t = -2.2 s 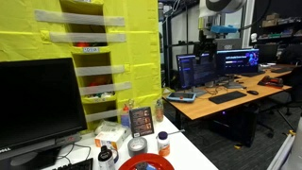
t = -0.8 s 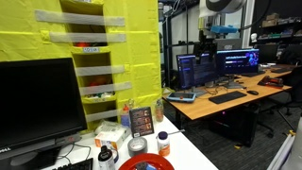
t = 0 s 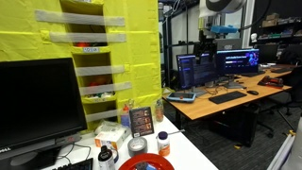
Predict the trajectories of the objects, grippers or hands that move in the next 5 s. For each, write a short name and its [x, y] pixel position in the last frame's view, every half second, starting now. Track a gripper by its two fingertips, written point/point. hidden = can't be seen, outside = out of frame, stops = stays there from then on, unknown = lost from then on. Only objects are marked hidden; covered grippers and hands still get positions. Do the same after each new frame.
gripper: [210, 63]/[199, 65] [210, 63]/[199, 65] [209, 63]/[198, 65] [201, 69]/[191, 72] [191, 89]/[182, 93] [181, 109]/[178, 112] [175, 118]/[175, 118] stops

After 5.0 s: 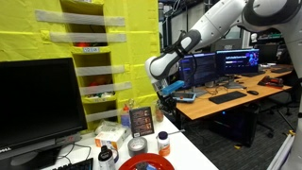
gripper: [174, 118]/[174, 118] [174, 118]/[174, 118] [174, 118]/[174, 118] [175, 119]/[172, 121] [164, 134]/[164, 134] [160, 138]/[160, 138] [160, 138]/[160, 138] [165, 144]/[165, 144] [164, 144]/[164, 144] [160, 143]/[160, 143] [155, 144]/[155, 144]

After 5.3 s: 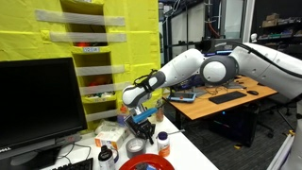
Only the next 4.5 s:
DVD case: [139, 126] [134, 131] [131, 134] [130, 135] [131, 136] stops
gray duct tape roll: [136, 148] [130, 153] [126, 158] [125, 158] [123, 160] [118, 164] stops
red plate: [147, 168] [149, 168] [151, 168] stops
dark bottle with white label: [107, 161] [107, 161] [107, 161] [106, 161] [104, 162] [98, 166] stops
gripper: [153, 144]/[153, 144] [148, 147]/[148, 147] [147, 151]/[147, 151] [147, 150]/[146, 152] [148, 147]/[142, 153] [146, 146]/[134, 157] [146, 146]/[133, 157] [146, 146]/[133, 157] [125, 137]/[110, 146] [117, 131]/[100, 138]

